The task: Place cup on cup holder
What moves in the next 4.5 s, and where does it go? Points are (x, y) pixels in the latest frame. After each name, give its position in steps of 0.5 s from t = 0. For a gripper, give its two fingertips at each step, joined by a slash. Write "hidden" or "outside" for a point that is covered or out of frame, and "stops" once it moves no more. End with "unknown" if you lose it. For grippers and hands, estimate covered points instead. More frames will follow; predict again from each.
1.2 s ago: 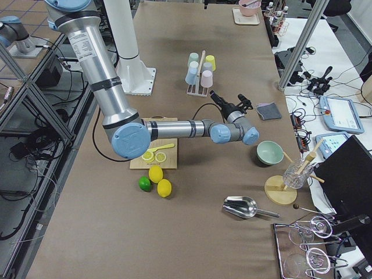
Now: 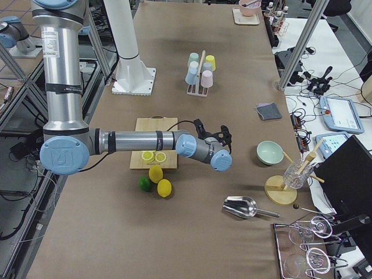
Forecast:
robot's right gripper: (196, 124)/(201, 139) (194, 137)/(197, 154) (195, 150)/(196, 168) (197, 160)/(198, 179) (197, 171)/(199, 189) (201, 181)/(203, 200) (200, 186)/(202, 205) (201, 183)/(202, 202) (202, 179)/(202, 198) (201, 179)/(201, 198)

